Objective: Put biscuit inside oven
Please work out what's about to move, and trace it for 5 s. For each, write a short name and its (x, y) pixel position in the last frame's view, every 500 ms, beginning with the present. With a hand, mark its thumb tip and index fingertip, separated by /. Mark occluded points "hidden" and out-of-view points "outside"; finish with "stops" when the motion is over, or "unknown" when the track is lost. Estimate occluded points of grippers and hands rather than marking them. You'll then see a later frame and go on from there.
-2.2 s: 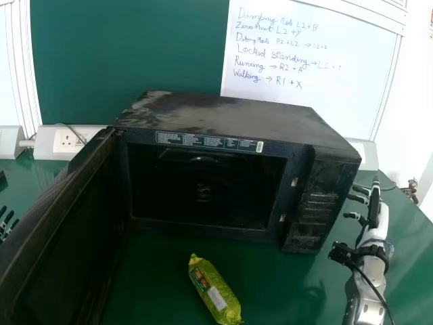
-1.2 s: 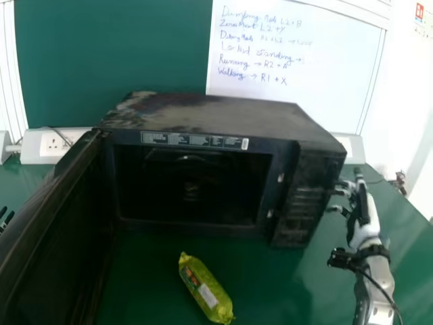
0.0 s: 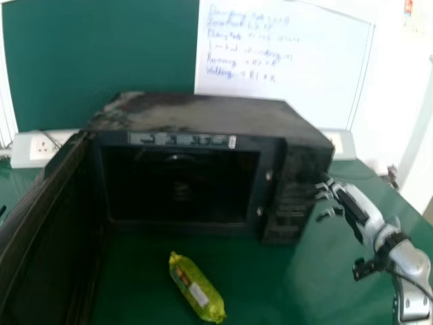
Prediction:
black microwave oven door: (47, 246) (56, 247) (70, 246) stops
left robot hand: (0, 202)/(0, 204) (0, 200)/(4, 202) (0, 199)/(5, 202) (0, 199)/(5, 202) (0, 199)/(6, 202) (0, 198)/(9, 203) stops
right robot hand: (323, 175)/(311, 188) (275, 185)/(269, 199) (255, 196)/(257, 208) (238, 213)/(252, 214) (221, 237)/(244, 222) (201, 264)/(229, 237) (182, 286)/(211, 254) (173, 295)/(203, 259) (172, 294)/(205, 256) (177, 295)/(210, 258) (178, 302)/(209, 265)

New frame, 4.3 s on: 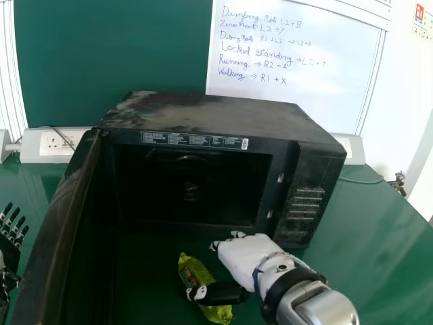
yellow-green biscuit packet: (204, 288) (204, 288) (204, 288) (204, 288) (206, 285) (207, 285) (197, 290) stops
right robot hand: (177, 292)/(210, 255) (178, 299)/(209, 262) (178, 306)/(208, 270) (179, 313)/(207, 278) (183, 310)/(212, 276) (191, 307)/(219, 276) (195, 306)/(227, 278) (185, 307)/(217, 278) (175, 307)/(206, 279) (173, 310)/(204, 284) (173, 307)/(204, 283)

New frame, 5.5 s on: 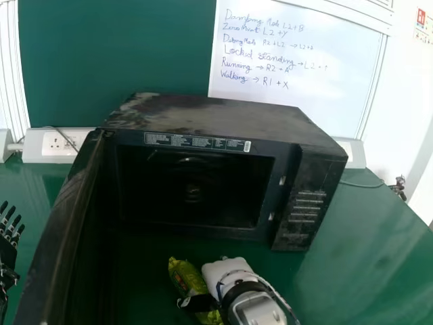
yellow-green biscuit packet: (195, 292) (196, 293) (198, 293) (200, 293) (200, 293) (201, 293) (204, 282) (206, 265) (206, 254) (201, 243) (191, 240)
right robot hand: (175, 302)/(202, 282) (177, 302)/(203, 282) (179, 301)/(204, 282) (183, 294)/(205, 280) (183, 295)/(205, 280) (184, 294)/(207, 280) (188, 282)/(211, 269) (191, 263)/(216, 251) (191, 248)/(217, 238) (194, 230)/(217, 222) (194, 214)/(214, 208)

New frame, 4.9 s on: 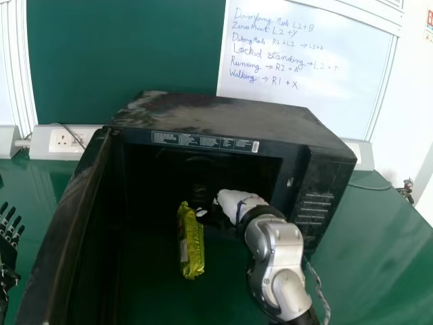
left robot hand: (0, 198)/(7, 202) (0, 198)/(8, 203) (0, 198)/(9, 203) (0, 198)/(9, 203) (0, 198)/(9, 203) (0, 198)/(9, 204) (0, 198)/(8, 203) (0, 197)/(10, 202) (0, 196)/(13, 203) (0, 195)/(16, 203) (0, 194)/(19, 202)
right robot hand: (195, 211)/(214, 206) (189, 226)/(213, 217) (183, 241)/(211, 227) (177, 256)/(209, 238) (175, 258)/(205, 240) (173, 260)/(202, 242) (172, 263)/(201, 244) (172, 258)/(200, 242) (171, 254)/(200, 239) (169, 252)/(197, 236) (168, 250)/(194, 233)

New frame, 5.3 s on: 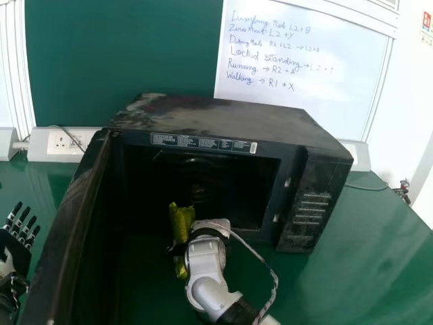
yellow-green biscuit packet: (183, 240) (183, 239) (184, 239) (185, 238) (187, 238) (199, 230) (211, 216) stops
left robot hand: (0, 193)/(21, 202) (1, 191)/(26, 200) (1, 190)/(32, 197) (2, 188)/(37, 196) (4, 189)/(38, 196) (5, 190)/(39, 198) (5, 191)/(38, 199) stops
right robot hand: (167, 249)/(192, 232) (168, 247)/(193, 231) (169, 244)/(194, 230) (170, 242)/(195, 229) (173, 240)/(197, 228) (183, 231)/(208, 220) (197, 211)/(220, 202) (200, 200)/(221, 194) (204, 189)/(222, 186) (203, 188)/(221, 185) (203, 185)/(221, 181)

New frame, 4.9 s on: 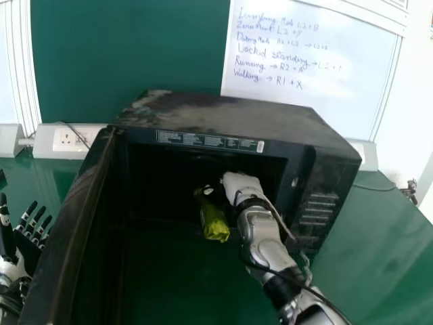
right robot hand: (203, 188)/(221, 184) (201, 179)/(220, 173) (200, 197)/(219, 187) (198, 216)/(218, 201) (194, 226)/(216, 206) (194, 205)/(215, 194) (198, 182)/(216, 181) (201, 178)/(218, 178) (205, 176)/(222, 175) (211, 177)/(229, 172) (214, 183)/(232, 177)

